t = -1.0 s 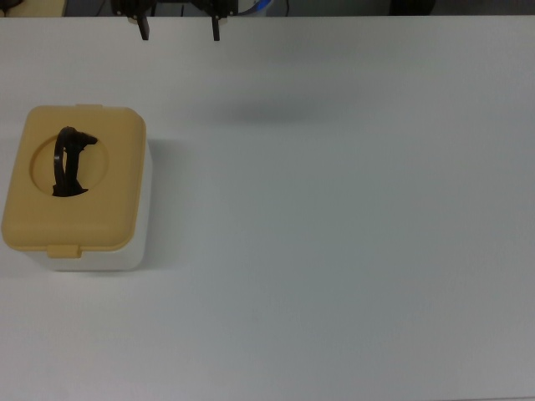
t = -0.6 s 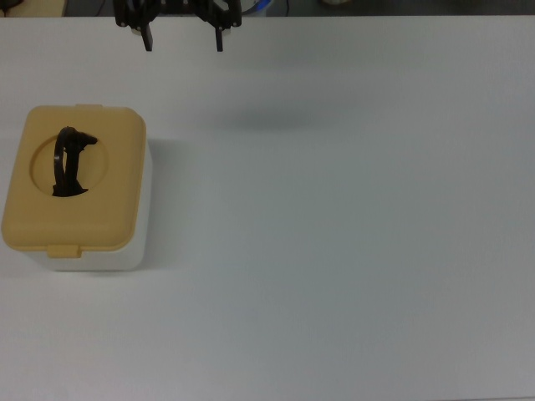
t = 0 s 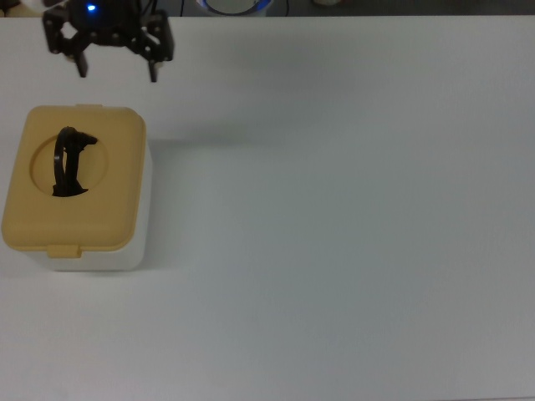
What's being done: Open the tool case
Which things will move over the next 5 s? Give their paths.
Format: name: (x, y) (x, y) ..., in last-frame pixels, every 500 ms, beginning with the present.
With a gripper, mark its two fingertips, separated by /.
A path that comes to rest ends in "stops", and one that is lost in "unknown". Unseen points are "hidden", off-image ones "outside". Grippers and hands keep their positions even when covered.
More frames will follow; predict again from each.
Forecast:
yellow case lid with black handle: (74, 178) (74, 178) (74, 178) (74, 178) (74, 178) (74, 178) (71, 177) (85, 166) (186, 154) (268, 152) (293, 174)
black two-finger gripper: (83, 76)/(154, 81) (21, 140)/(89, 148) (17, 155)/(79, 160) (33, 145)/(89, 149) (48, 142)/(86, 144) (52, 158)/(79, 161) (54, 157)/(69, 159) (72, 142)/(82, 143) (174, 127)/(184, 127) (260, 128)/(269, 128) (287, 154)/(296, 154)

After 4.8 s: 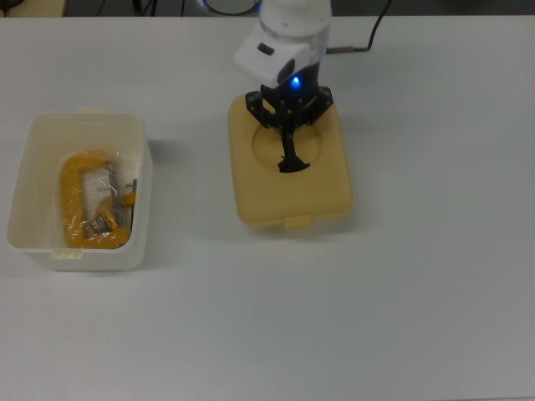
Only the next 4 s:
yellow case lid with black handle: (291, 159) (296, 195) (292, 199) stops
black two-finger gripper: (283, 138)/(293, 138) (291, 175)/(300, 175) (285, 182)/(301, 182) (275, 186)/(304, 187) (237, 167)/(294, 173) (164, 97)/(231, 111) (143, 55)/(214, 65) (133, 27)/(203, 34) (144, 31)/(214, 35)

